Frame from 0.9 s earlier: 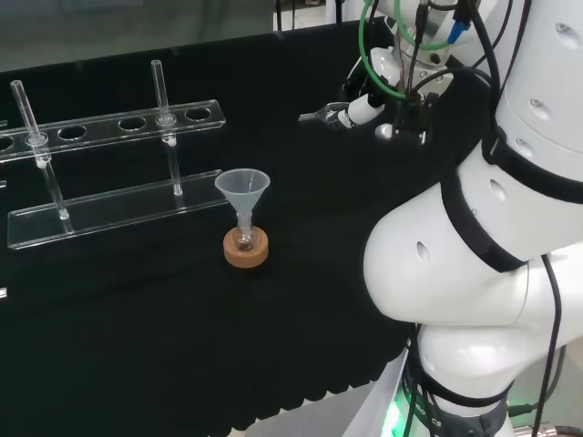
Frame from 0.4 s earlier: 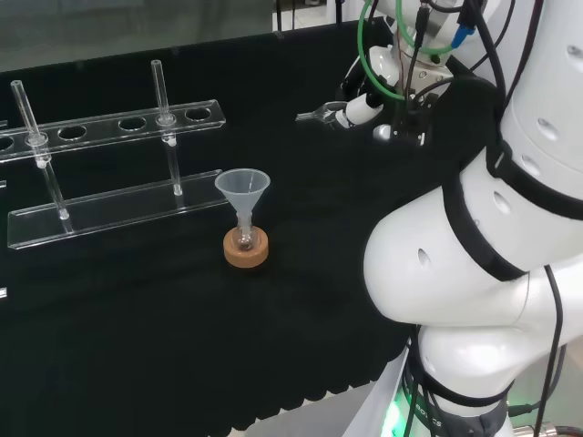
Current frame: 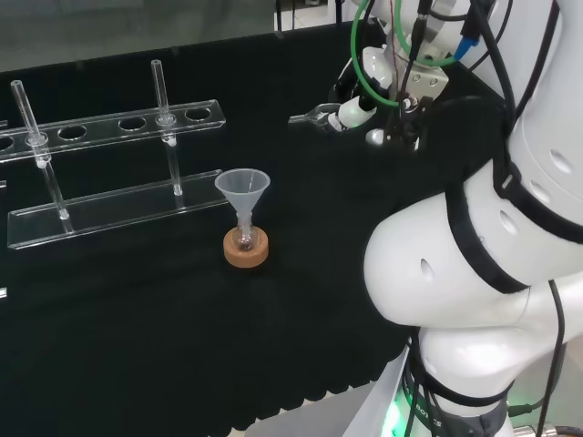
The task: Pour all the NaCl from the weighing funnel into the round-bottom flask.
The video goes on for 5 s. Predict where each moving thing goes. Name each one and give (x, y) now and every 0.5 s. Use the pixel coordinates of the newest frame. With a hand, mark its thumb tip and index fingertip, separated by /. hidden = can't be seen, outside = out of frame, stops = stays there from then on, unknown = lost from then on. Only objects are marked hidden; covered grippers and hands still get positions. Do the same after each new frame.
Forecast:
clear glass weighing funnel: (318, 116) (308, 129) (297, 138) (293, 143) (288, 148) (284, 153) (284, 151) (283, 148) (277, 148) stops
five-fingered robot hand: (370, 137)/(327, 123) (358, 154)/(316, 137) (350, 165)/(305, 147) (351, 164)/(303, 151) (352, 164)/(300, 155) (353, 164)/(298, 158) (353, 156)/(297, 156) (352, 150)/(296, 151) (346, 146)/(289, 151) stops

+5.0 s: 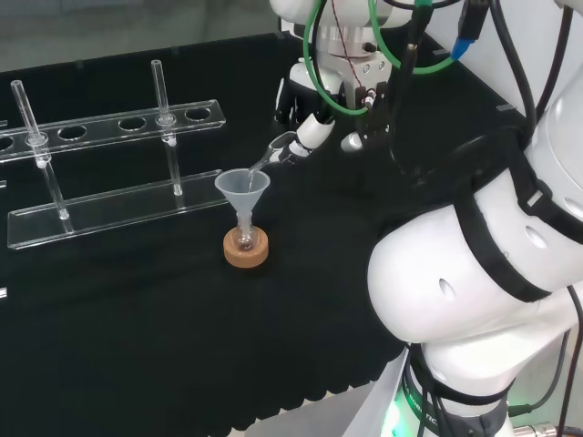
clear glass weighing funnel: (275, 151) (275, 150) (277, 148) (278, 145) (277, 144) (274, 142) (271, 141) (268, 144) (266, 143) (266, 138) (277, 130)
five-fingered robot hand: (343, 145)/(288, 154) (342, 141)/(287, 153) (342, 136)/(289, 150) (343, 131)/(291, 147) (342, 127)/(290, 146) (337, 120)/(287, 143) (331, 114)/(284, 140) (327, 113)/(281, 143) (324, 111)/(279, 142) (325, 109)/(279, 137) (340, 111)/(290, 131)

